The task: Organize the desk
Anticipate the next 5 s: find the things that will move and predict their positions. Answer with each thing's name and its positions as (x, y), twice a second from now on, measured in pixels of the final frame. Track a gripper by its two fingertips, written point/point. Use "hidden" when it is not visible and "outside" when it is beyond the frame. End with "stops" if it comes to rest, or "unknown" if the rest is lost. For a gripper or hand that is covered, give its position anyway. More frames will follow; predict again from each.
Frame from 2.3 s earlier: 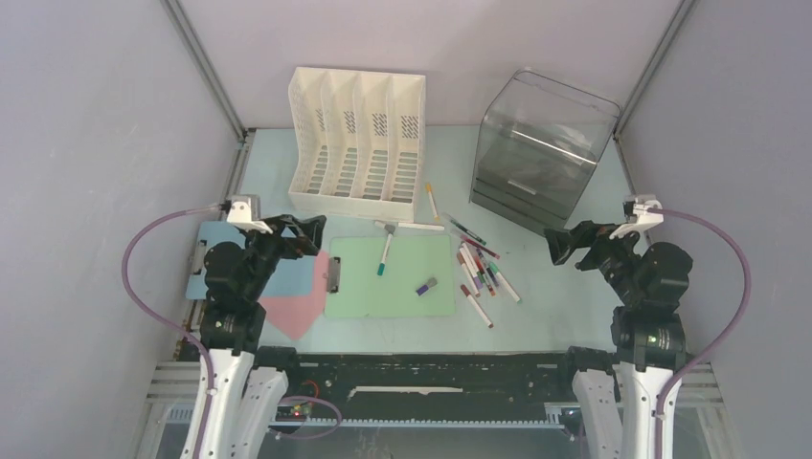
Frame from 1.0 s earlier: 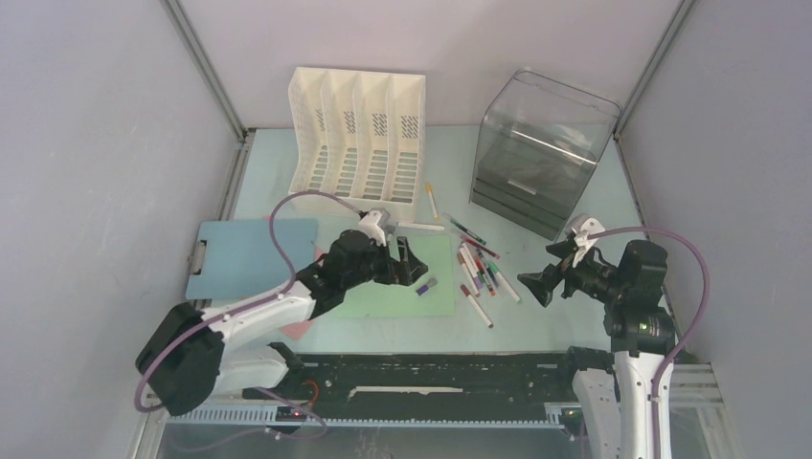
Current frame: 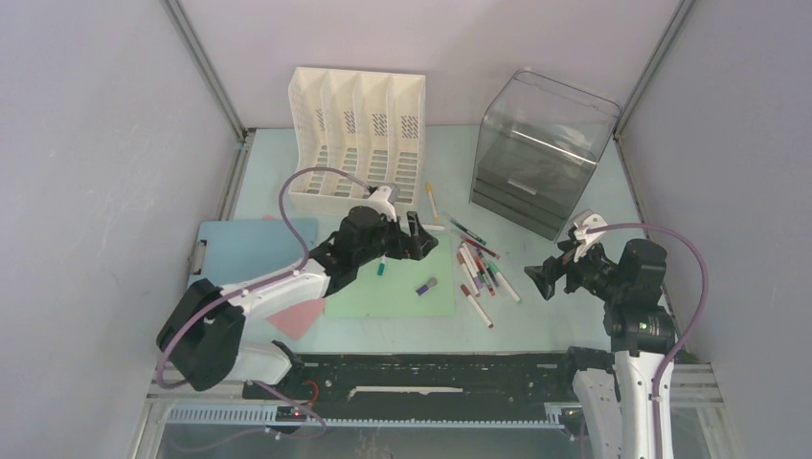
robot's left gripper: (409, 237)/(436, 241) (483, 209)/(499, 201) (510, 194)/(518, 182) (515, 188)/(519, 182) (521, 182)/(521, 182) (508, 183)/(508, 183) stops
robot's right gripper: (526, 267)/(556, 244) (544, 246)/(579, 238) (550, 242)/(586, 236) (550, 242)/(587, 236) (550, 242)/(587, 236) (543, 242)/(578, 235) (549, 219)/(573, 217) (536, 216)/(561, 217) (529, 206)/(550, 203) (536, 208)/(556, 200) (543, 220)/(567, 215)

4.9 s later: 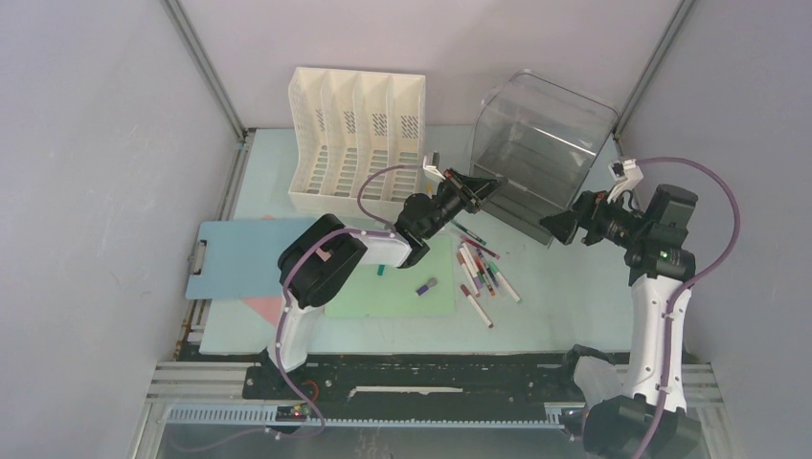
small purple and grey eraser: (426, 285) (426, 285) (426, 285) (426, 285) (426, 285) (426, 285) (426, 285) hidden hidden hidden (395, 240)
robot's left gripper: (506, 179)/(506, 179) (507, 179)/(507, 179) (506, 182)/(506, 180) (469, 202)/(482, 202) (400, 232)/(430, 243) (396, 259)/(425, 273) (410, 267)/(431, 279) (420, 277)/(434, 287) (426, 282)/(427, 282) (414, 251)/(414, 252) (396, 231)/(397, 231)
robot's right gripper: (542, 219)/(564, 214) (536, 209)/(559, 208) (544, 191)/(555, 190) (552, 191)/(553, 191) stops

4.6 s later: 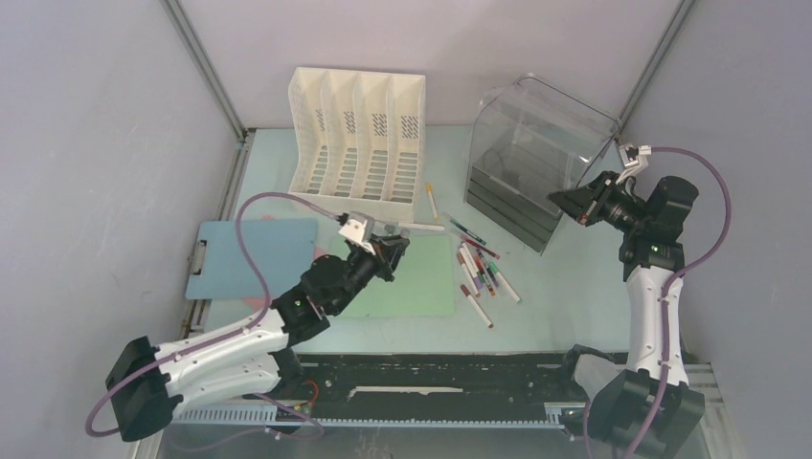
small purple and grey eraser: hidden (395, 240) (411, 232) (438, 219) (469, 202) (488, 180) (499, 168) (499, 173) (498, 174) (505, 167) (510, 166)
robot's left gripper: (405, 238)/(406, 238) (396, 233)/(397, 233) (408, 224)/(408, 224) (441, 208)/(441, 209) (467, 196)/(467, 196) (486, 171)/(486, 171) (500, 164)/(501, 163) (505, 163)/(505, 162) (489, 179)/(489, 178) (506, 148)/(506, 147) (506, 169)/(510, 153)
robot's right gripper: (550, 194)/(551, 194) (550, 194)/(550, 194) (544, 199)/(544, 199) (543, 198)/(543, 197) (535, 197)/(536, 197) (532, 198)/(533, 197) (533, 197)/(534, 196) (536, 193)/(537, 193) (533, 189)/(534, 189) stops

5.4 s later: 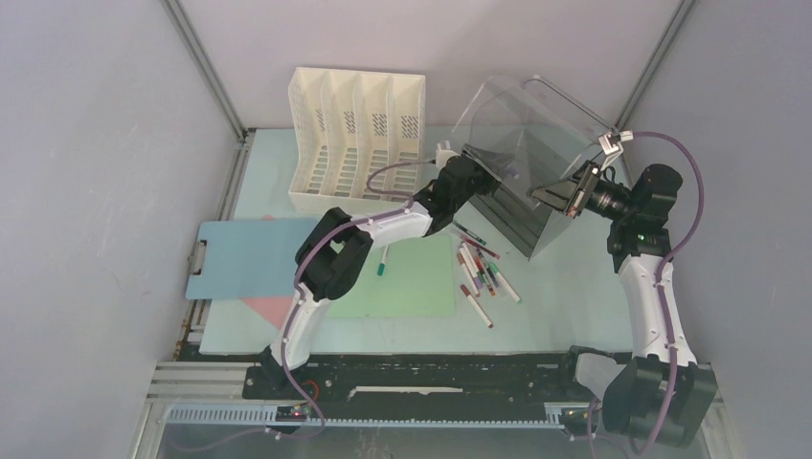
small purple and grey eraser: (513, 171) (522, 176) (530, 179) (538, 181) stops
robot's left gripper: (506, 171)/(512, 156) (501, 175)/(509, 160) (480, 185)/(493, 176) (418, 225)/(443, 224) (364, 234)/(393, 227) (361, 235)/(382, 219) (370, 232)/(385, 220) (375, 232)/(383, 226) (377, 232)/(380, 230) (384, 223)/(387, 221) (426, 217)/(428, 217)

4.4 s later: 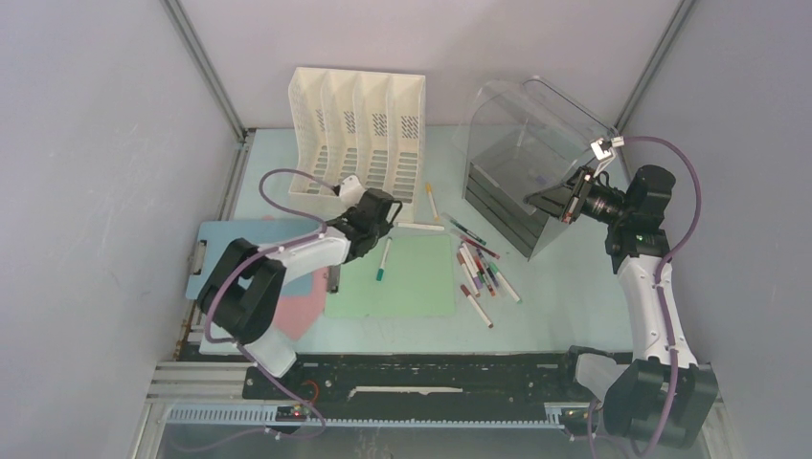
small grey and white eraser: hidden hidden (462, 207) (488, 193) (503, 181) (505, 180) (499, 175) stops
robot's left gripper: (378, 224)/(381, 222) (412, 227)/(414, 227) (455, 208)/(456, 209) (487, 194)/(487, 194) (504, 181)/(504, 180) (505, 172)/(509, 169) (504, 172)/(509, 169) (494, 189)/(500, 186) (468, 208)/(475, 207) (405, 212)/(431, 217) (367, 223)/(395, 227)
robot's right gripper: (524, 197)/(525, 197) (524, 197)/(524, 197) (524, 197)/(524, 197) (522, 198)/(522, 198) (520, 199)/(520, 199) (519, 199)/(520, 199) (519, 200)/(520, 199) (519, 200)/(520, 200) (519, 202)/(519, 202) (521, 209)/(522, 208) (526, 214)/(528, 213)

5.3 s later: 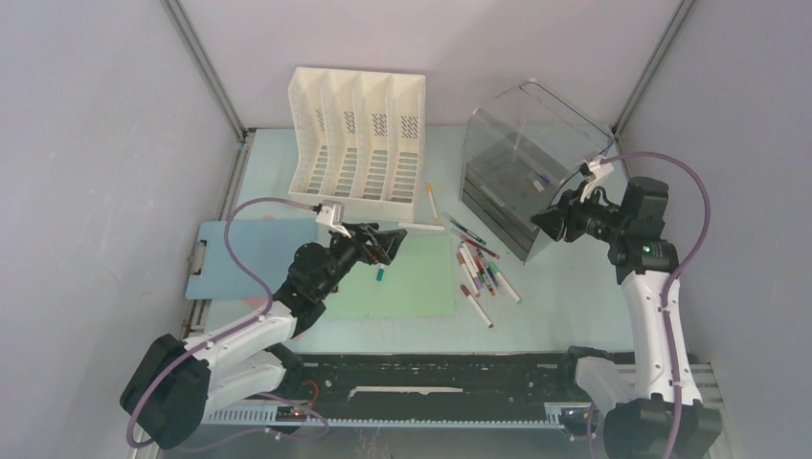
robot's left gripper: (378, 224)/(404, 230) (405, 189)/(427, 193) (447, 186)/(463, 180) (458, 203)/(477, 196) (475, 204)/(486, 200) (489, 208)/(494, 205) (496, 207)/(496, 207) (484, 216)/(484, 216) (469, 227)/(475, 222) (441, 223)/(457, 223) (389, 232)/(418, 235)
robot's right gripper: (530, 217)/(540, 211) (549, 225)/(564, 217) (548, 233)/(562, 226) (548, 233)/(562, 227) (549, 233)/(563, 227) (549, 233)/(562, 227) (547, 234)/(561, 228) (546, 235)/(559, 228) (544, 235)/(558, 229) (542, 239)/(555, 232) (537, 243)/(549, 235)

